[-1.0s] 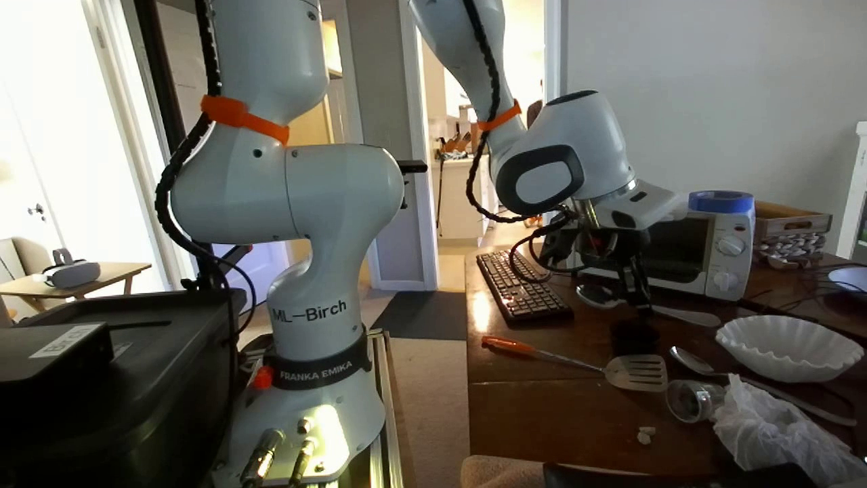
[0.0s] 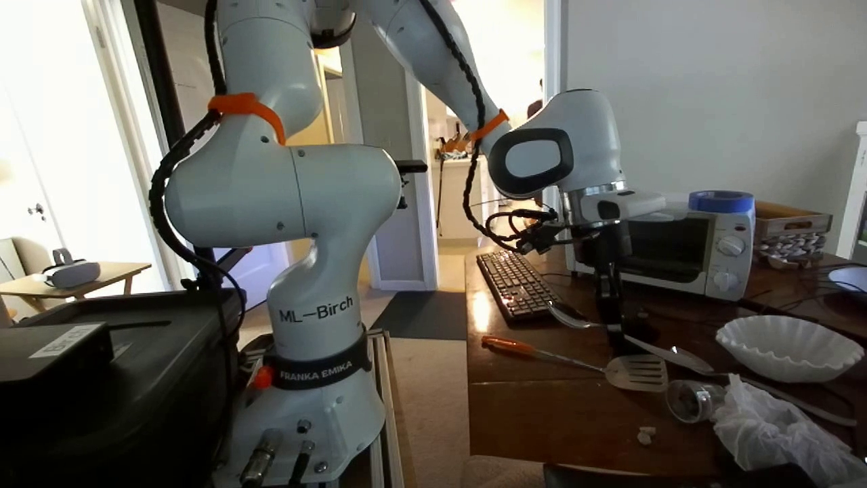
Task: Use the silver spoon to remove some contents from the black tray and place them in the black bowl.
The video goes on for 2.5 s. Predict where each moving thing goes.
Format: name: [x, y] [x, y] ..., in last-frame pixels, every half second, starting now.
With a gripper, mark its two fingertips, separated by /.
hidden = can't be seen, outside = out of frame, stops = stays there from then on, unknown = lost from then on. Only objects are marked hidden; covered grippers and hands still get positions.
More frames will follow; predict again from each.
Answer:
silver spoon: [629, 339] [595, 333] [604, 354] [610, 380] [613, 397] [616, 418]
gripper: [615, 348]/[615, 345] [593, 348]/[593, 346] [598, 365]/[599, 364] [603, 392]/[605, 391] [605, 410]/[607, 408] [618, 412]/[625, 402]

